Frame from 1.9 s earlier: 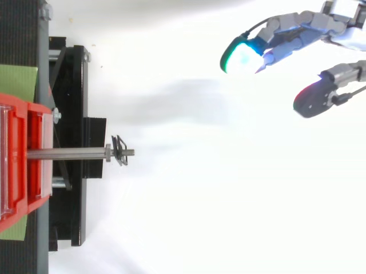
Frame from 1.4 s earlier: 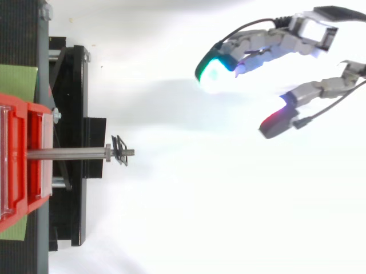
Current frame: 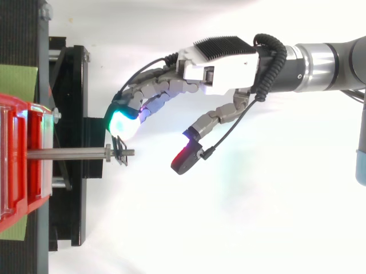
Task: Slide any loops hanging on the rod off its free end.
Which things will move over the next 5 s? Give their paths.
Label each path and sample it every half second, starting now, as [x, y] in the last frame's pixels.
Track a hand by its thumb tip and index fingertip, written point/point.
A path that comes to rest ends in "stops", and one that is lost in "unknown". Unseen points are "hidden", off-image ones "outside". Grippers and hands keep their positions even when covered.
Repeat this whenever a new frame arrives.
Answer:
robot hand with glowing fingertips: [171, 167]/[119, 139] [158, 150]/[109, 131] [164, 170]/[111, 145] [162, 178]/[106, 149] [153, 180]/[100, 149] [143, 190]/[94, 157] [135, 199]/[92, 167] [130, 196]/[97, 170] [125, 192]/[101, 172] [130, 197]/[101, 172] [129, 184]/[109, 168]

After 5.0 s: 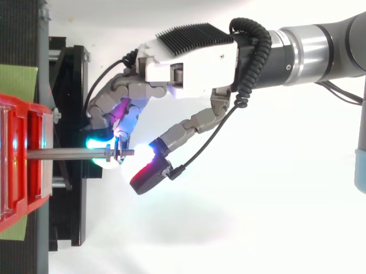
black rectangular loop: [116, 148] [120, 147] [130, 145] [144, 142] [158, 139] [185, 109] [216, 71] [218, 60] [218, 56] [216, 52] [212, 47]
black rectangular loop: [121, 148] [126, 148] [139, 149] [156, 150] [174, 151] [205, 124] [240, 91] [242, 90] [242, 87] [248, 87] [237, 88]
black rectangular loop: [124, 147] [128, 148] [140, 150] [157, 153] [174, 156] [205, 131] [240, 98] [241, 95] [240, 92] [242, 91] [238, 89]
robot hand with glowing fingertips: [129, 184]/[109, 168] [128, 180]/[111, 165] [138, 179]/[121, 163] [156, 180]/[135, 161] [173, 181]/[149, 159] [199, 158]/[177, 133] [227, 129]/[208, 100] [230, 126]/[210, 98] [231, 124]/[209, 95] [235, 124]/[208, 91] [238, 126]/[204, 86]

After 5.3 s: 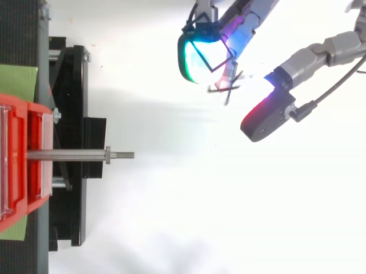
black rectangular loop: [208, 43] [209, 42] [214, 47] [219, 50] [242, 42] [284, 31] hidden hidden hidden hidden hidden
black rectangular loop: [224, 90] [185, 141] stops
black rectangular loop: [233, 88] [197, 125] [213, 139] stops
robot hand with glowing fingertips: [240, 129]/[201, 82] [234, 110]/[202, 83] [221, 106]/[208, 91] [221, 108]/[209, 91] [249, 102]/[235, 88] [288, 68]/[274, 63] [288, 37]/[276, 38] stops

